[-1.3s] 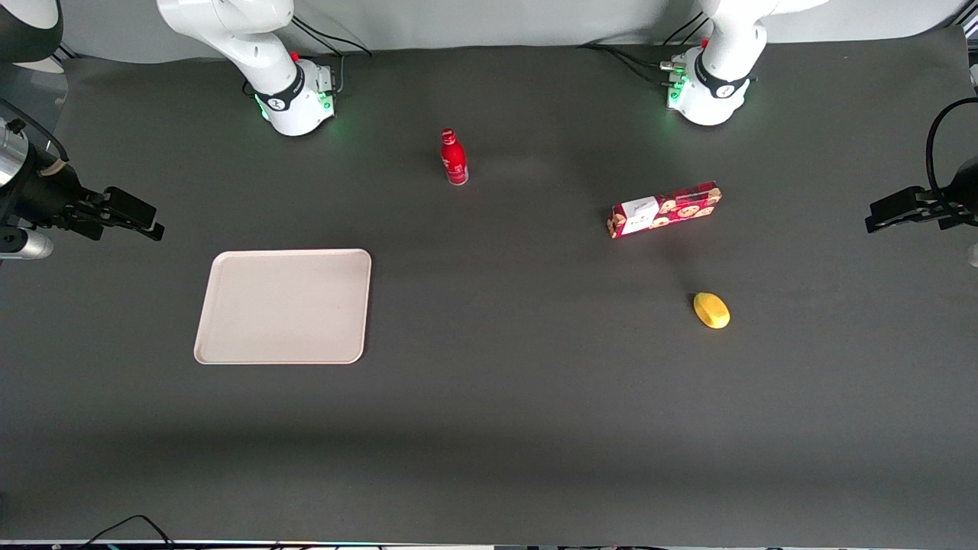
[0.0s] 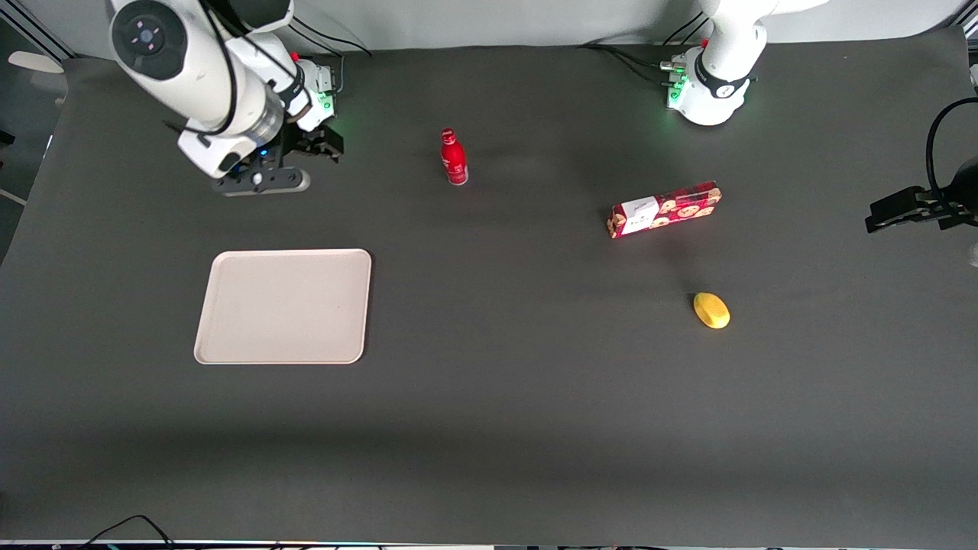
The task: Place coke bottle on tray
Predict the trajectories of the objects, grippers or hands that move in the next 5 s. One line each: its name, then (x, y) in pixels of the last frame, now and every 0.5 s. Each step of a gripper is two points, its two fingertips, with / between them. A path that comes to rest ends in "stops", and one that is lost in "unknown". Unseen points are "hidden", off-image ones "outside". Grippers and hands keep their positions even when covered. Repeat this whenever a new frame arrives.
red coke bottle: (454, 157) (454, 157) (454, 157) (454, 157) (454, 157) (454, 157) (454, 157) (454, 158) (454, 160) (450, 167) (398, 208)
gripper: (285, 160)/(336, 157) (340, 138)/(388, 141) (385, 136)/(428, 141) (412, 126)/(454, 131) (423, 126)/(464, 130) (426, 127)/(467, 129) (428, 133)/(468, 134) (430, 137)/(465, 138) (444, 138)/(457, 139) (442, 146)/(455, 146) (409, 169)/(424, 172)

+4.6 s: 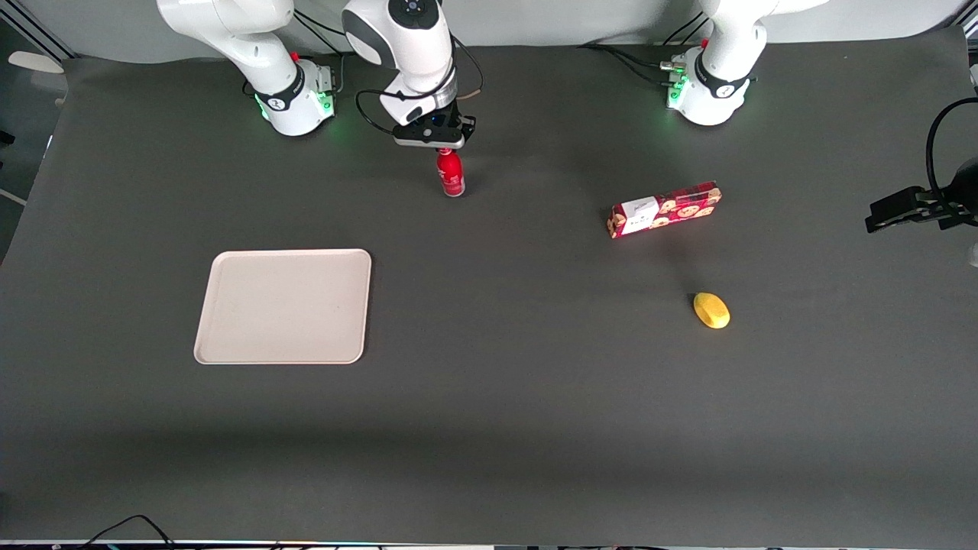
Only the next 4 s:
red coke bottle: (449, 170) (390, 214) (299, 257) (195, 290) (180, 305) (193, 314) (203, 315) stops
gripper: (441, 147)/(454, 148) (398, 175)/(414, 178) (275, 240)/(292, 242) (150, 270)/(168, 269) (160, 298)/(177, 296) (165, 300)/(180, 298) (175, 299)/(190, 297) (167, 301)/(198, 297) (147, 314)/(196, 306)

